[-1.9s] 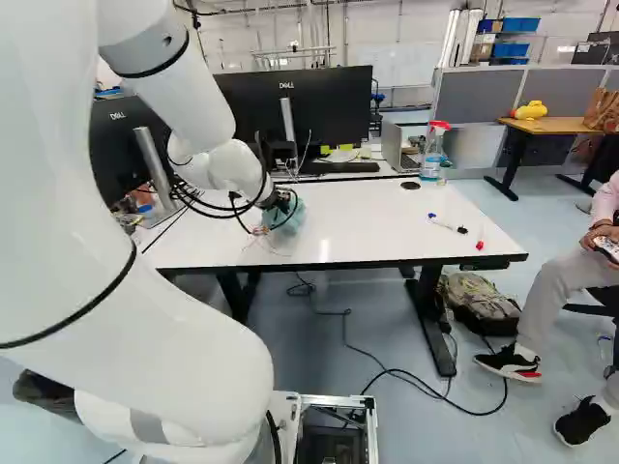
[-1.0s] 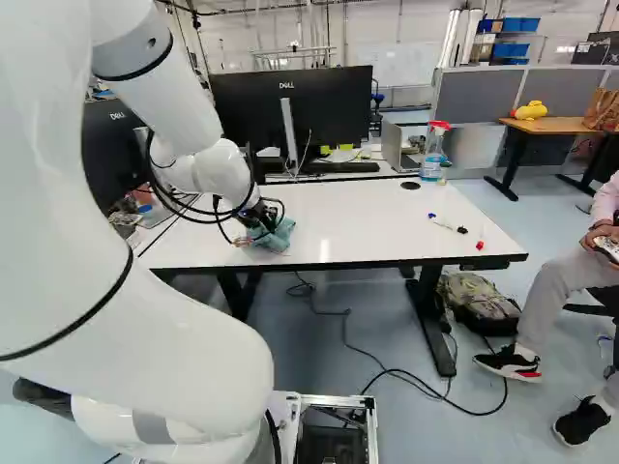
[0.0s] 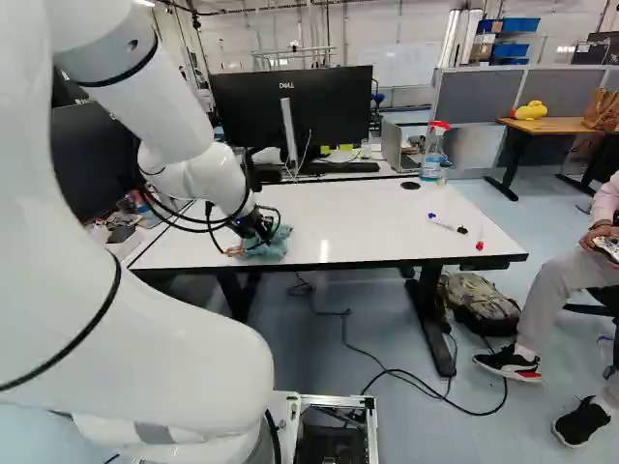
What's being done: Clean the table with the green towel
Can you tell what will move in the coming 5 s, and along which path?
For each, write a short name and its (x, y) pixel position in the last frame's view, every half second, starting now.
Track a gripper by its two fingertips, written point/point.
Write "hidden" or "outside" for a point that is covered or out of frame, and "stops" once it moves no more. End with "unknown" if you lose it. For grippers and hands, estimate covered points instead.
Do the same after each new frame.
green towel: (266, 242) (271, 247) (279, 248) (290, 243) (291, 237) (285, 230) (278, 225) (263, 229) (249, 235) (239, 242) (242, 247)
robot's right gripper: (264, 246)/(272, 246) (267, 253)/(275, 254) (283, 253)/(291, 254) (294, 245)/(302, 247) (295, 235)/(303, 236) (288, 228)/(295, 229) (275, 225)/(282, 225) (261, 229)/(268, 229) (247, 237)/(254, 236) (236, 246)/(244, 245) (245, 248)/(254, 248)

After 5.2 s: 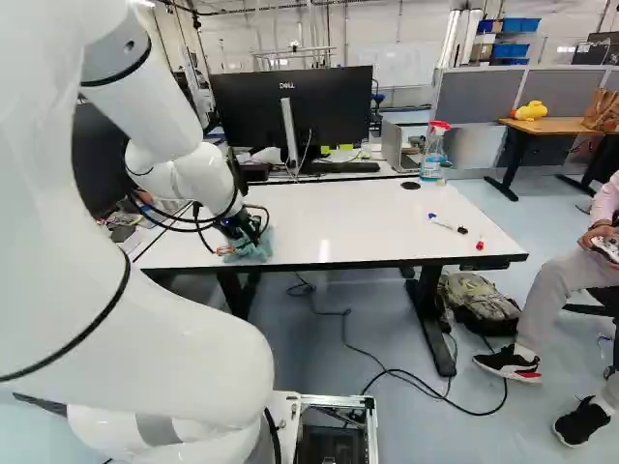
green towel: (248, 245) (259, 237) (260, 229) (247, 233) (241, 237) (239, 242) (248, 241) (264, 234) (280, 228) (293, 228) (301, 229)
robot's right gripper: (252, 246)/(260, 245) (261, 237)/(268, 237) (260, 229)/(267, 229) (244, 233)/(252, 233) (236, 242)/(244, 241) (238, 247)/(247, 247) (245, 237)/(253, 236) (261, 228)/(269, 228) (278, 227)/(286, 228) (294, 228)/(302, 229) (300, 229)/(307, 230)

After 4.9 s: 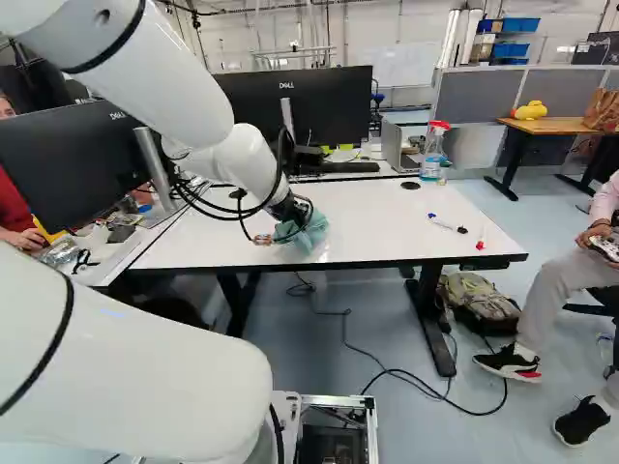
green towel: (301, 229) (301, 229) (302, 215) (303, 201) (304, 191) (306, 185) (309, 180) (311, 175) (312, 170) (313, 167) (312, 192)
robot's right gripper: (300, 229)/(307, 230) (300, 229)/(307, 230) (300, 217)/(308, 219) (302, 198)/(309, 200) (304, 191)/(311, 192) (306, 185)/(313, 186) (308, 179)/(314, 180) (309, 174)/(316, 174) (311, 169)/(317, 170) (312, 166)/(318, 166) (301, 163)/(328, 166)

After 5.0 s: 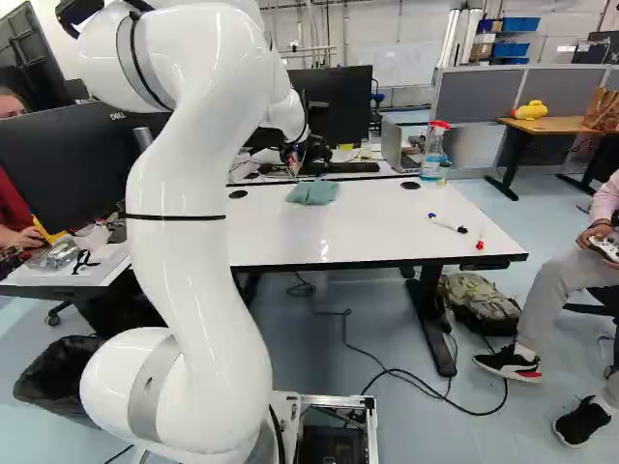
robot's right gripper: (301, 163)/(328, 166) (297, 164)/(329, 167) (292, 168)/(325, 171) (284, 173)/(319, 177) (274, 179)/(311, 182) (262, 185)/(300, 187) (248, 192)/(289, 193) (243, 194)/(284, 195) (246, 196)/(287, 197) (251, 200)/(291, 200) (257, 205)/(297, 205)

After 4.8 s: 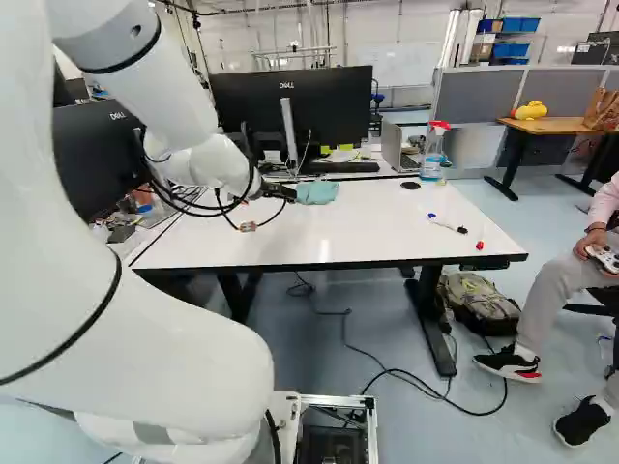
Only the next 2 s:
robot's right gripper: (254, 203)/(294, 203) (260, 209)/(301, 209) (263, 215)/(304, 215) (264, 219)/(306, 220) (264, 222)/(307, 222)

